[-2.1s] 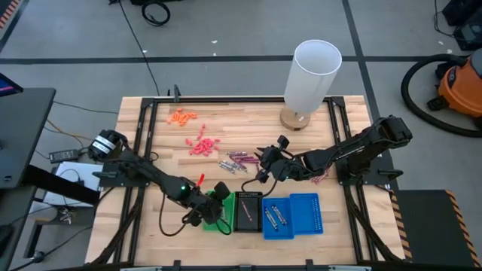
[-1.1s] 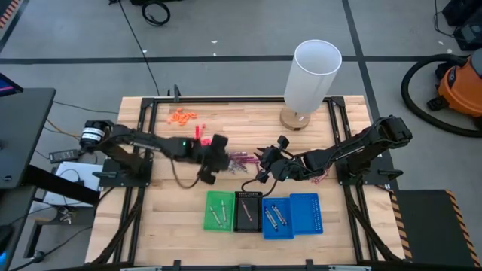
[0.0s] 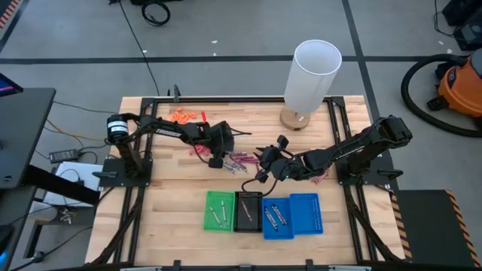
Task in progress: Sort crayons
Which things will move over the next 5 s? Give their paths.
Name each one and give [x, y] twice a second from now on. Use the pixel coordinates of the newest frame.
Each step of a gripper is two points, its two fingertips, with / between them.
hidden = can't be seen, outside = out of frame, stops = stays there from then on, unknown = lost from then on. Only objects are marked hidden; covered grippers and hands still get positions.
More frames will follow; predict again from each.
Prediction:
gray crayon: [236, 154] [237, 154] [236, 155] [234, 156] hidden [224, 209] [220, 213] stops
purple crayon: [239, 156] [239, 156] [240, 157] [239, 156] [240, 151] [243, 146] stops
robot's left gripper: [228, 148]/[227, 154] [229, 152]/[228, 157] [229, 155]/[228, 157] [227, 151]/[227, 152] [226, 162]/[225, 162] [217, 200]/[217, 200] [224, 188]/[219, 194] [226, 165]/[223, 172] [212, 166]/[210, 171] [212, 165]/[212, 170] [211, 170]/[210, 175]
robot's right gripper: [254, 152]/[257, 148] [254, 152]/[256, 148] [254, 153]/[256, 148] [254, 153]/[256, 148] [254, 153]/[257, 149] [254, 153]/[257, 149] [253, 154]/[256, 149] [253, 153]/[256, 149] [248, 145]/[250, 141] [245, 143]/[249, 137] [241, 142]/[245, 137]

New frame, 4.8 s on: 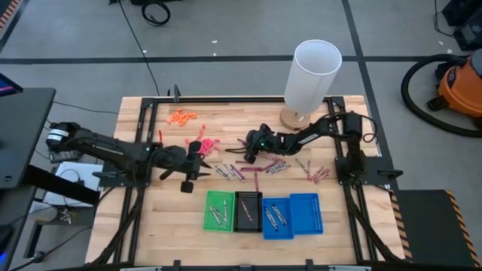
purple crayon: [245, 143] [245, 143] [246, 143] [246, 146] [251, 165] hidden hidden hidden hidden hidden hidden
robot's left gripper: [212, 169]/[211, 174] [211, 170]/[210, 175] [211, 171]/[210, 177] [211, 171]/[210, 177] [212, 169]/[212, 174] [215, 165]/[214, 171] [216, 155]/[216, 161] [217, 145]/[217, 151] [222, 147]/[223, 152] [222, 147]/[223, 152] [222, 152]/[222, 157]
robot's right gripper: [243, 143]/[247, 138] [243, 142]/[244, 139] [245, 140]/[245, 139] [244, 142]/[244, 141] [246, 164]/[247, 163] [267, 190]/[268, 189] [290, 199]/[291, 198] [301, 208]/[302, 207] [305, 207]/[306, 206] [303, 208]/[306, 206] [300, 203]/[303, 201]

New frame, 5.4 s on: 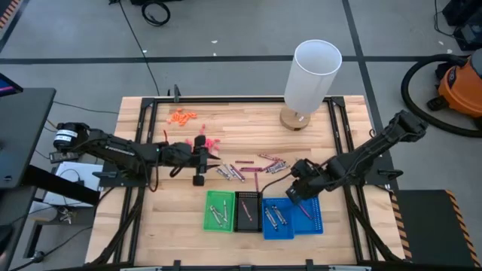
robot's right gripper: [291, 187]/[293, 184] [290, 172]/[292, 169] [299, 163]/[301, 161] [297, 162]/[300, 159] [296, 162]/[299, 160] [295, 161]/[296, 160] [285, 161]/[286, 160] [268, 179]/[269, 178] [274, 198]/[274, 197] [274, 213]/[275, 212] [273, 215]/[276, 212]

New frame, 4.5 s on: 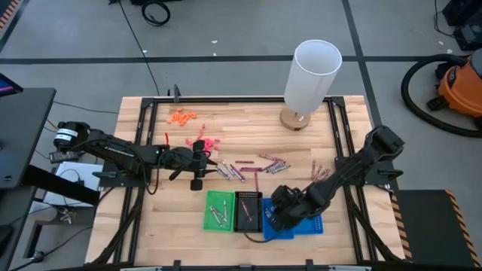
pink crayon: [313, 169] [313, 169] [313, 169] hidden hidden hidden [313, 169] [313, 169] [313, 169] [313, 169] [302, 169]
robot's right gripper: [274, 213]/[275, 212] [273, 215]/[276, 212] [281, 196]/[285, 192] [296, 177]/[300, 174] [304, 171]/[308, 169] [312, 166]/[317, 164] [312, 165]/[317, 163] [312, 164]/[316, 163] [311, 163]/[316, 162] [310, 164]/[314, 162] [297, 161]/[298, 161]

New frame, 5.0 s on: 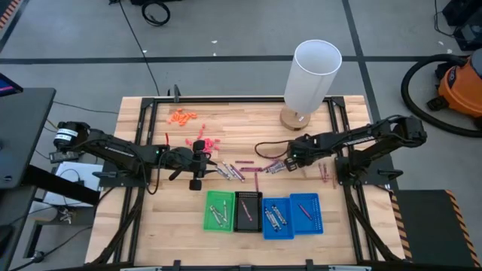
pink crayon: [302, 169] [286, 173] hidden hidden hidden [248, 209] [246, 209] stops
robot's right gripper: [297, 161]/[298, 161] [276, 164]/[277, 163] [272, 179]/[273, 178] [275, 194]/[276, 193] [255, 200]/[255, 198] [238, 207]/[239, 205] [243, 206]/[244, 204] [244, 207]/[245, 203] [260, 200]/[263, 196] [302, 195]/[307, 192] [325, 197]/[330, 194]

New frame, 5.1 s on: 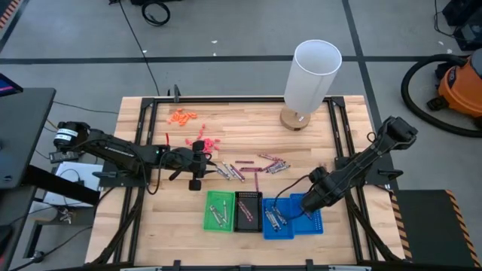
pink crayon: [322, 172] hidden [322, 172] [322, 172] [322, 172] [319, 174] [314, 178] [312, 180] [312, 180] [307, 179] [294, 178]
robot's right gripper: [326, 193]/[331, 191] [321, 178]/[326, 176] [316, 170]/[322, 167] [314, 164]/[321, 162] [316, 166]/[322, 164] [311, 167]/[316, 165] [306, 167]/[307, 167] [302, 174]/[308, 171] [307, 178]/[313, 174] [307, 178]/[310, 176] [300, 172]/[301, 171]

